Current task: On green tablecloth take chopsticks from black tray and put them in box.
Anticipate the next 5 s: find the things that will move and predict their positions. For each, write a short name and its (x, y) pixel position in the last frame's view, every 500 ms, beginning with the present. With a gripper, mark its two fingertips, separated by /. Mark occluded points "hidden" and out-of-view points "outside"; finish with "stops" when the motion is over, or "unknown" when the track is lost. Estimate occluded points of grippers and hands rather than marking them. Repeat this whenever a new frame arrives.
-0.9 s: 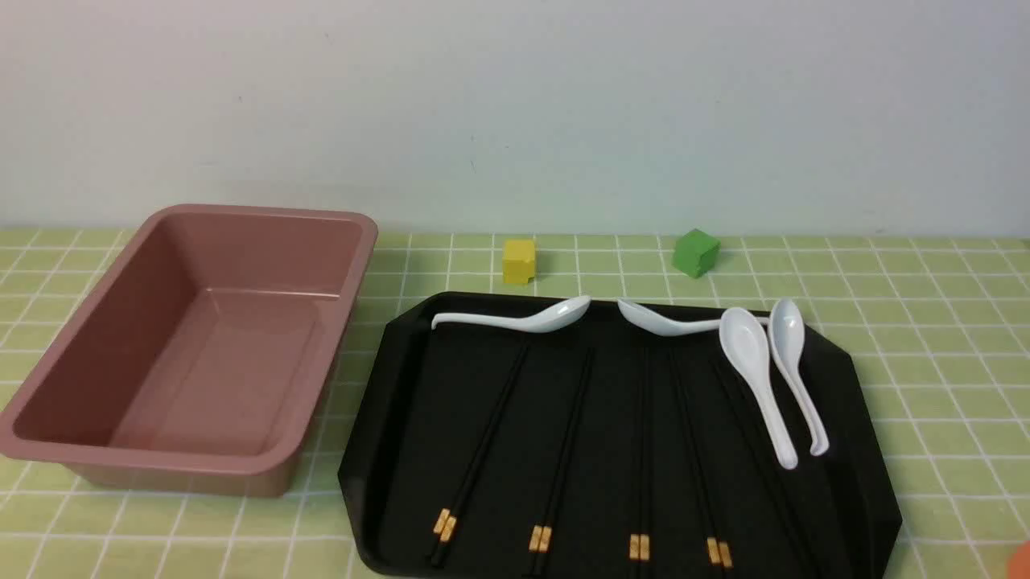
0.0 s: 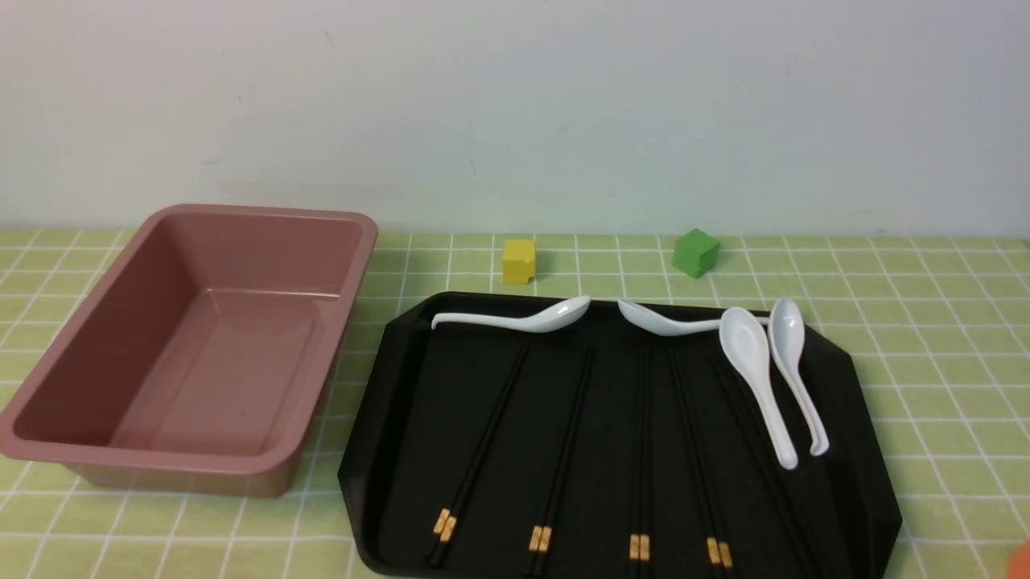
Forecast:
black chopsticks with gold bands: (480, 454) (480, 454) (480, 454) (480, 454) (480, 454) (480, 454) (480, 454) (480, 454) (480, 399) (245, 285) (219, 343)
robot's left gripper: outside outside outside outside (130, 464)/(130, 464) (308, 546)/(311, 544) (428, 464)/(479, 467) (436, 472)/(480, 482) (465, 461)/(481, 464) (203, 292)/(222, 288) (207, 354)/(225, 350)

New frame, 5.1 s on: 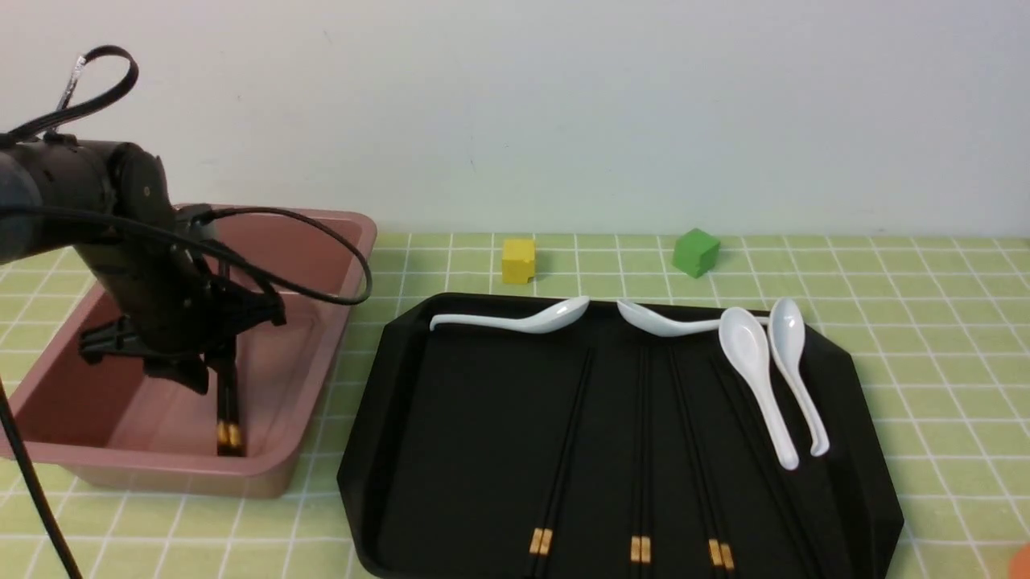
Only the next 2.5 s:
robot's left gripper: (212, 367)/(234, 362) (157, 290)/(157, 290) (23, 414)/(23, 414) outside outside outside

